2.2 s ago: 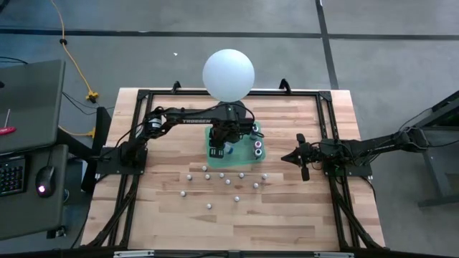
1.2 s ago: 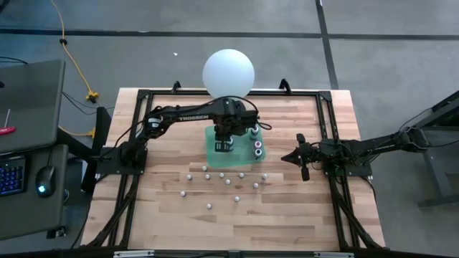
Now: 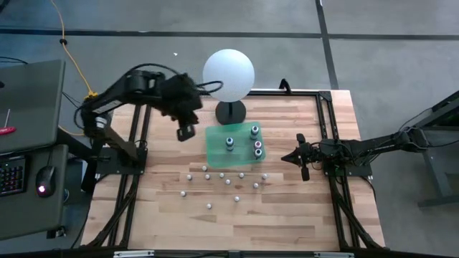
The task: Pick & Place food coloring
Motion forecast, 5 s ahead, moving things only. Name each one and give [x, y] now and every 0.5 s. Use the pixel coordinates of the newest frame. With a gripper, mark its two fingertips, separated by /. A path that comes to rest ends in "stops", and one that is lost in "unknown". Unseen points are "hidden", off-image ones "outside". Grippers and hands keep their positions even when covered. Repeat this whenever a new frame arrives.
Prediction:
robot's left gripper: [197, 118]/[198, 122] [181, 145]/[183, 147] [176, 186]/[177, 189] [178, 192]/[178, 196] [180, 186]/[180, 196] [182, 189]/[181, 200] [184, 187]/[183, 198] [184, 189]/[184, 197] stops

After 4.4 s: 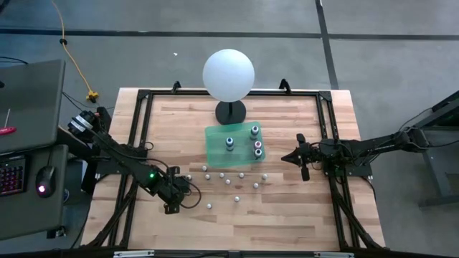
small white-capped bottle: hidden hidden hidden [188, 194] [193, 187] [200, 165] [211, 149] [215, 150] hidden hidden hidden
robot's left gripper: [184, 189]/[184, 197] [184, 190]/[184, 197] [183, 194]/[183, 196] [187, 195]/[187, 197] [193, 187]/[194, 189] [198, 160]/[198, 162] [210, 147]/[210, 148] [215, 148]/[215, 149] [217, 148]/[217, 150] [221, 148]/[222, 149] [221, 151]/[221, 153]

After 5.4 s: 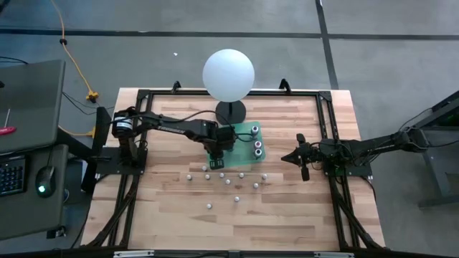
robot's left gripper: [221, 154]/[221, 156] [219, 156]/[220, 158] [219, 155]/[220, 160] [221, 151]/[221, 156] [217, 148]/[217, 154] [206, 145]/[206, 150] [194, 150]/[196, 155] [184, 159]/[189, 163] [185, 168]/[192, 173] [186, 173]/[194, 178] [185, 175]/[193, 180]

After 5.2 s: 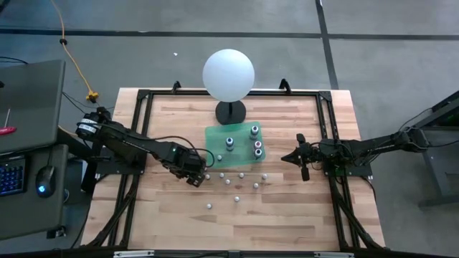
robot's left gripper: [185, 175]/[193, 180] [185, 175]/[193, 181] [188, 175]/[194, 181] [189, 177]/[192, 180] [189, 178]/[191, 180] [202, 159]/[204, 161] [210, 142]/[211, 145] [214, 146]/[214, 149] stops

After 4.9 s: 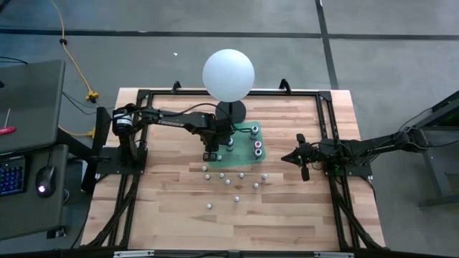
robot's left gripper: [216, 146]/[216, 149] [217, 146]/[216, 150] [216, 144]/[216, 148] [216, 144]/[216, 148] [214, 137]/[214, 142] [201, 144]/[203, 148] [197, 170]/[198, 175] [207, 196]/[207, 201] [208, 202]/[208, 208] stops

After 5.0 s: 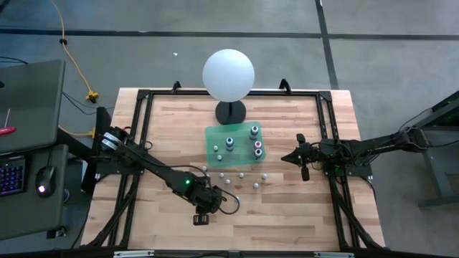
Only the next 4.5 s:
robot's left gripper: [210, 203]/[210, 208] [211, 199]/[210, 209] [211, 199]/[210, 209] [210, 202]/[209, 210] [210, 204]/[210, 209] [209, 203]/[209, 206] [220, 175]/[220, 178] [217, 147]/[218, 150] [217, 147]/[218, 149] [214, 153]/[215, 156]

